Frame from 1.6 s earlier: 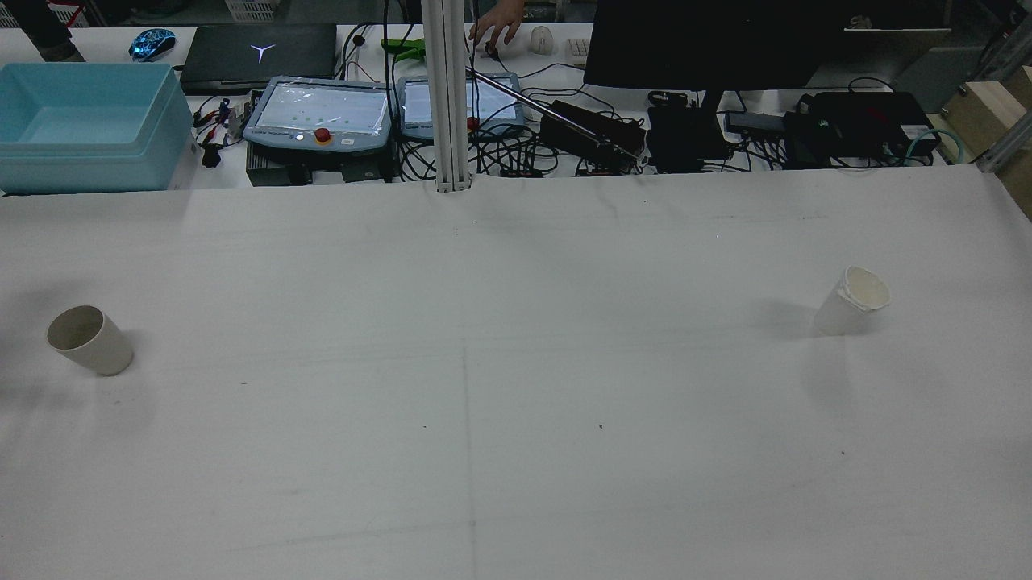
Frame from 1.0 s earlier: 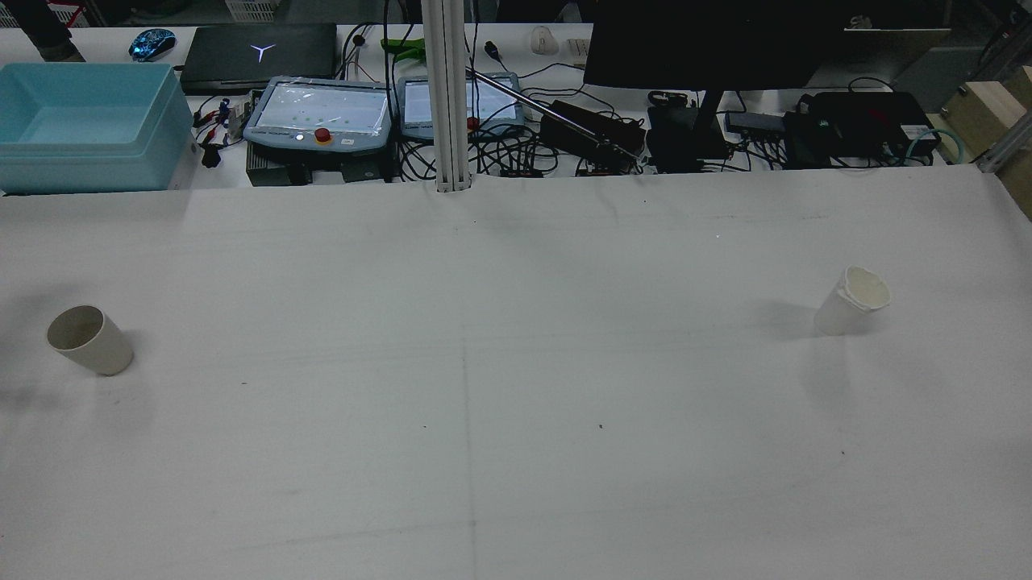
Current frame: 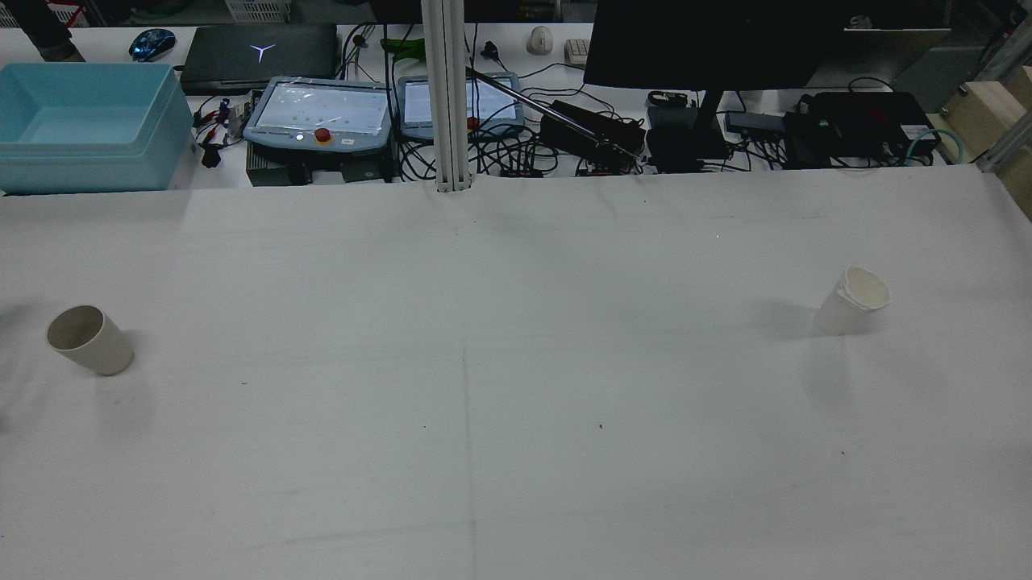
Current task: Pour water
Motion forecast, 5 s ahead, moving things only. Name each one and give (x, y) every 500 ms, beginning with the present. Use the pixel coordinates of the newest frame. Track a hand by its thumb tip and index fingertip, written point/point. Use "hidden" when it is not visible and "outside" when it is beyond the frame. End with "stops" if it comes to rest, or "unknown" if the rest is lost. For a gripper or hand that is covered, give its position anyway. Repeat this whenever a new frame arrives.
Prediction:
beige paper cup: (90, 340) (90, 340) (90, 340) (90, 340) (90, 340) (90, 340) (90, 340) (75, 350) (60, 350) (37, 340) (14, 331)
left robot hand: outside outside (27, 398)/(61, 263) (53, 398)/(89, 267) (75, 398)/(112, 272) (85, 398)/(120, 283) (89, 398)/(122, 315) (88, 400)/(102, 327) (75, 399)/(87, 327) (51, 381)/(57, 316) (28, 362)/(27, 305)
human hand on the right: outside outside outside outside (492, 19)/(514, 26) (488, 18)/(508, 25) (471, 13)/(479, 21) (469, 6)/(479, 14) outside outside outside

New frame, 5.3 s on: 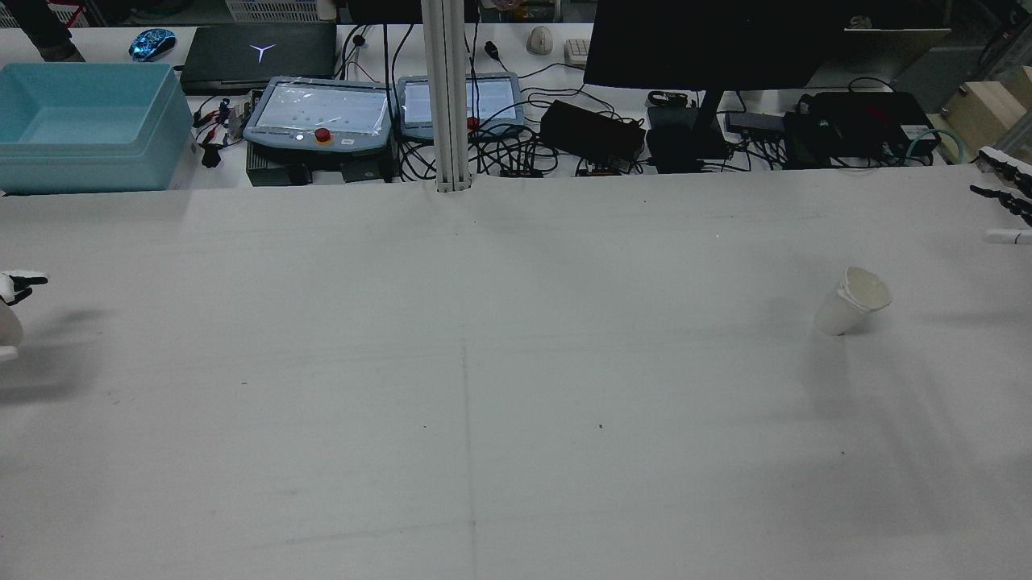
right robot hand: (985, 235)/(980, 150) (944, 267)/(932, 184) (875, 288)/(874, 208) (847, 297)/(855, 216) (894, 288)/(917, 209) (892, 295)/(903, 222) (891, 312)/(896, 243) (871, 309)/(882, 246) (848, 297)/(863, 244) (836, 302)/(833, 255) (824, 311)/(824, 290)

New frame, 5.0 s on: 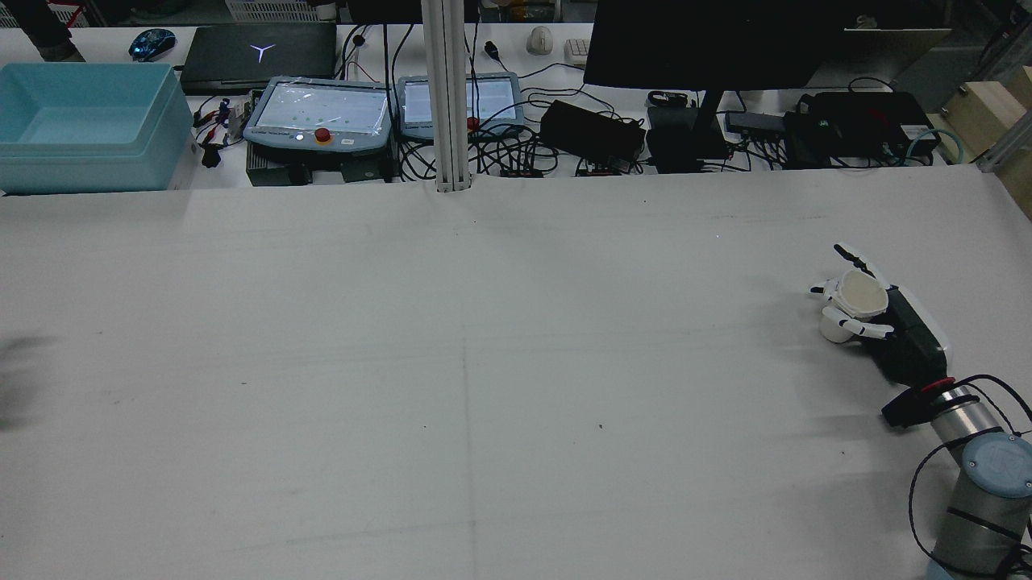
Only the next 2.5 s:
beige paper cup: hidden (2, 329) (92, 312) (235, 312) (374, 355) (451, 385)
white paper cup: (853, 306) (861, 269) (851, 221) (804, 164) (694, 187) (621, 222)
left robot hand: outside (13, 359)/(11, 303) (116, 347)/(118, 292) (261, 352)/(272, 304) (392, 399)/(410, 354) (466, 432)/(487, 387)
right robot hand: (824, 311)/(824, 292) (836, 284)/(830, 262) (827, 245)/(818, 219) (776, 201)/(771, 171) (681, 234)/(655, 175) (621, 272)/(577, 190)

